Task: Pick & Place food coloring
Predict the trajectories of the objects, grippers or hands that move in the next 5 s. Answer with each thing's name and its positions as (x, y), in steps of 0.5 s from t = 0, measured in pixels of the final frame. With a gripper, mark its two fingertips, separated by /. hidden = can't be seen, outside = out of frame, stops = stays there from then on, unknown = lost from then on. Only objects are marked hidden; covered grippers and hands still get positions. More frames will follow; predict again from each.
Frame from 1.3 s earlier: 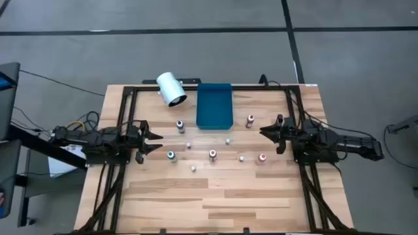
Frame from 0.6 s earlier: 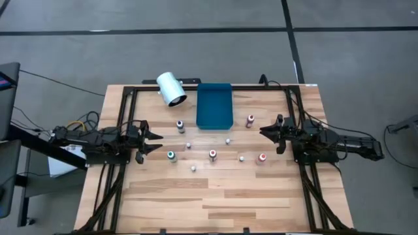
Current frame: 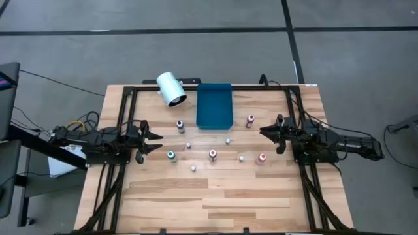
robot's right gripper: (260, 132)/(260, 129) (260, 132)/(260, 129) (260, 132)/(260, 129) (260, 132)/(260, 129) (260, 132)/(260, 129) (260, 130)/(260, 127) (262, 125)/(263, 123) (264, 123)/(265, 121) (257, 123)/(258, 121) (256, 120)/(259, 115) (253, 122)/(259, 114)

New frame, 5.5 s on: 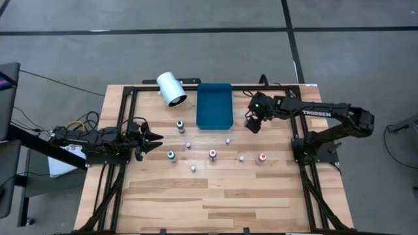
pink food coloring bottle: (250, 121) (250, 121) (250, 121) hidden hidden hidden (245, 113) (241, 107) (236, 102) (228, 98) (219, 91)
robot's right gripper: (249, 120)/(255, 112) (247, 119)/(252, 111) (247, 119)/(252, 111) (248, 117)/(250, 113) (248, 115)/(249, 114) (248, 115)/(249, 115) (247, 111)/(248, 110) (243, 101)/(244, 100) (242, 99)/(242, 98) (235, 90)/(235, 89) (221, 83)/(221, 82)

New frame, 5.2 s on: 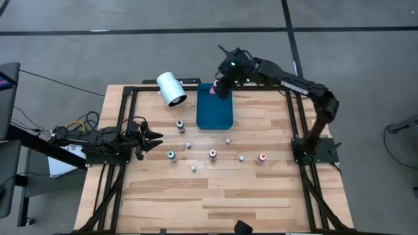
robot's right gripper: (218, 82)/(218, 81) (221, 85)/(222, 85) (223, 88)/(223, 87) stops

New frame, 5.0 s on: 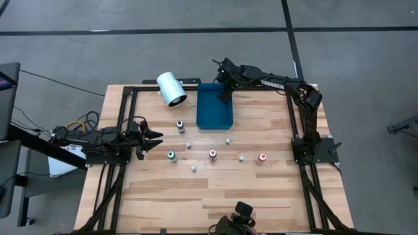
robot's left gripper: (163, 136)/(163, 141) (163, 136)/(163, 141) (163, 136)/(163, 141) (163, 134)/(163, 139) (162, 130)/(163, 135) (162, 129)/(162, 134) (162, 128)/(162, 133) (162, 128)/(162, 133) (157, 119)/(158, 125) (167, 114)/(170, 121) (171, 122)/(175, 127)
robot's right gripper: (224, 88)/(226, 86) (226, 89)/(230, 82) (227, 81)/(231, 73) (237, 94)/(240, 85) (246, 102)/(249, 93) (259, 105)/(263, 97) (271, 109)/(274, 102) (271, 112)/(275, 106) stops

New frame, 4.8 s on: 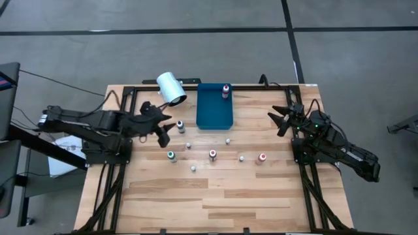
dark blue food coloring bottle: (181, 127) (181, 127) (181, 127) (181, 127) (181, 127) (181, 127) (181, 127) (181, 126) (184, 122) (194, 107) (205, 92)
robot's left gripper: (172, 117)/(176, 123) (169, 121)/(174, 125) (174, 119)/(179, 122) (178, 118)/(183, 121) (178, 121)/(183, 124) (180, 121)/(185, 124) (180, 121)/(185, 124) (181, 122)/(185, 124) (185, 114)/(188, 116) (193, 94)/(197, 97) (201, 80)/(204, 82)

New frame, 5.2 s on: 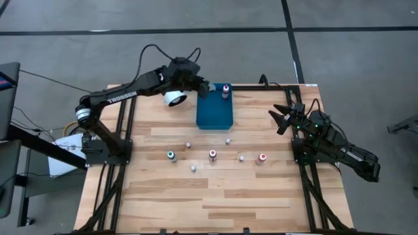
robot's left gripper: (206, 78)/(209, 81) (221, 76)/(224, 79) (212, 77)/(214, 80) (209, 82)/(212, 85) (207, 86)/(210, 88) (208, 86)/(211, 89) (206, 84)/(209, 87) (205, 84)/(209, 88) (206, 80)/(211, 85) (200, 76)/(205, 82) (195, 71)/(200, 78)

